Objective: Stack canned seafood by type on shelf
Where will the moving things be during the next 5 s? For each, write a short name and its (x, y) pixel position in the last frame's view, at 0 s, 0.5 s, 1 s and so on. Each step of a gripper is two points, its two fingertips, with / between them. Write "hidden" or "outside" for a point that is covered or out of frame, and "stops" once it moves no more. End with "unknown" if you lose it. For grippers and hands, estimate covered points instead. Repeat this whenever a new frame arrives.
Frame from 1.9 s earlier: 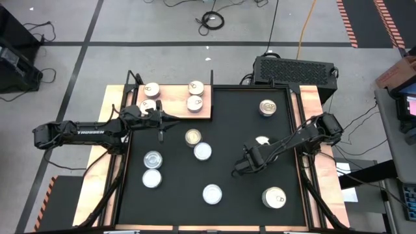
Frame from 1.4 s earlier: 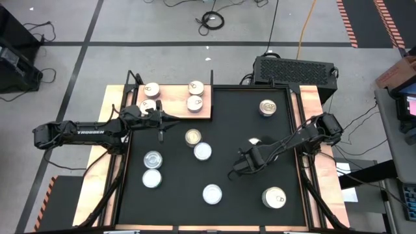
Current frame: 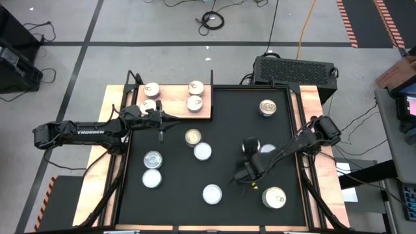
silver pull-tab can: (251, 147) (251, 146) (251, 145) (251, 143) (244, 142) (226, 139) (206, 129) (202, 113) (197, 97) (195, 90) (195, 90)
left gripper: (181, 118)/(180, 121) (181, 118)/(180, 121) (181, 118)/(180, 121) (181, 118)/(180, 121) (180, 117)/(180, 120) (179, 114)/(179, 118) (177, 110)/(178, 113) (176, 108)/(177, 112) (175, 106)/(176, 110) (174, 104)/(176, 108) (175, 102)/(176, 105)
right gripper: (243, 150)/(259, 150) (243, 148)/(259, 150) (243, 147)/(259, 150) (243, 145)/(258, 148) (236, 145)/(252, 145) (219, 143)/(235, 140) (200, 134)/(215, 128) (196, 119)/(210, 112) (191, 103)/(205, 97) (189, 97)/(203, 91) (189, 97)/(204, 93)

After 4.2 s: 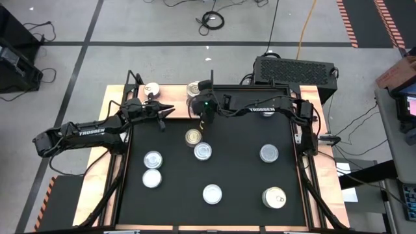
left gripper: (174, 105)/(176, 109) (174, 103)/(176, 107) (175, 101)/(176, 104) (180, 96)/(180, 101) (192, 87)/(190, 96) (196, 84)/(193, 95) (196, 83)/(193, 95) (196, 82)/(193, 94) (195, 81)/(193, 93) (195, 84)/(193, 95) (194, 103)/(192, 111)
right gripper: (190, 97)/(203, 90) (189, 97)/(204, 92) (189, 97)/(204, 94) (204, 102)/(220, 101) (243, 113)/(257, 116) (259, 118)/(273, 122) (259, 119)/(273, 123) (259, 119)/(273, 123) (259, 119)/(273, 123) (258, 119)/(270, 122) (251, 119)/(261, 119)

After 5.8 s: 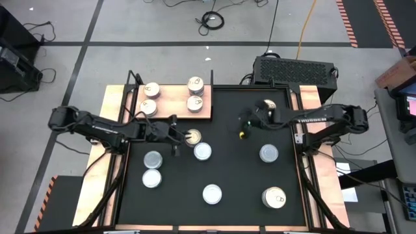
gold-bottomed can with colourful label: (193, 138) (193, 138) (193, 138) (193, 139) (194, 139) (194, 140) (195, 140) (201, 138) (207, 137) stops
left gripper: (192, 133)/(191, 137) (194, 132)/(192, 137) (195, 132)/(192, 138) (195, 133)/(193, 140) (196, 133)/(193, 143) (197, 134)/(193, 144) (197, 133)/(194, 144) (196, 132)/(194, 139) (190, 130)/(190, 134) (187, 128)/(187, 131) (193, 126)/(193, 129)
right gripper: (242, 119)/(246, 114) (218, 131)/(221, 125) (202, 139)/(204, 132) (200, 141)/(201, 133) (197, 142)/(199, 133) (196, 143)/(198, 134) (196, 143)/(197, 134) (196, 141)/(197, 133) (206, 139)/(207, 133) (219, 137)/(219, 133) (217, 136)/(217, 131)

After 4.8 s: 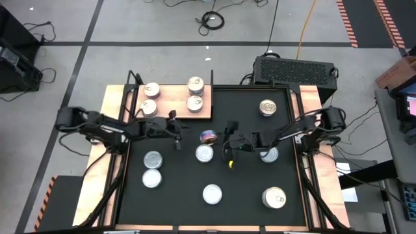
gold-bottomed can with colourful label: (209, 137) (209, 137) (206, 138) (209, 138) (213, 138) (216, 139) (220, 146) stops
left gripper: (190, 127)/(190, 129) (197, 124)/(197, 128) (202, 127)/(200, 131) (199, 126)/(198, 130) (196, 124)/(196, 129) (195, 124)/(194, 128) (196, 127)/(196, 131) (193, 124)/(192, 131) (182, 123)/(182, 131) (177, 124)/(178, 134) (179, 126)/(179, 136)
right gripper: (217, 136)/(218, 132) (216, 137)/(217, 131) (214, 140)/(214, 133) (214, 138)/(217, 132) (213, 136)/(219, 131) (214, 136)/(222, 132) (218, 142)/(226, 138) (223, 155)/(231, 147) (222, 158)/(231, 148) (218, 157)/(230, 147) (216, 155)/(230, 147)

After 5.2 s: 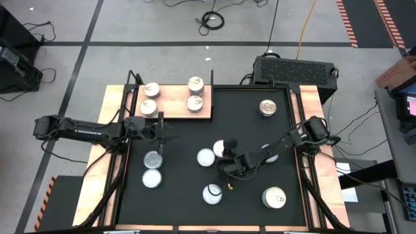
gold-bottomed can with colourful label: (222, 148) (221, 146) (217, 143) (207, 135) (199, 121) (195, 110) (195, 106) (194, 102) stops
left gripper: (180, 127)/(180, 137) (180, 126)/(180, 137) (180, 126)/(180, 136) (180, 126)/(180, 136) (181, 123)/(181, 131) (182, 120)/(182, 126) (181, 119)/(181, 124) stops
right gripper: (216, 155)/(229, 147) (215, 152)/(229, 145) (211, 150)/(225, 142) (201, 142)/(215, 134) (194, 128)/(207, 120) (191, 117)/(203, 109) (190, 113)/(202, 105) (190, 109)/(202, 100) (190, 108)/(202, 98) (190, 109)/(203, 98) (194, 111)/(206, 98)

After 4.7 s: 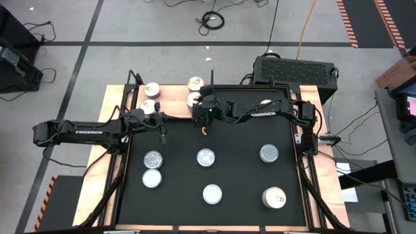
right gripper: (190, 110)/(203, 98) (197, 111)/(207, 99) (238, 115)/(246, 103) (254, 116)/(261, 103) (258, 115)/(266, 102) (262, 115)/(271, 104) (262, 115)/(273, 107) (262, 115)/(273, 108) (262, 113)/(274, 106) (262, 112)/(274, 104) (261, 110)/(274, 103)

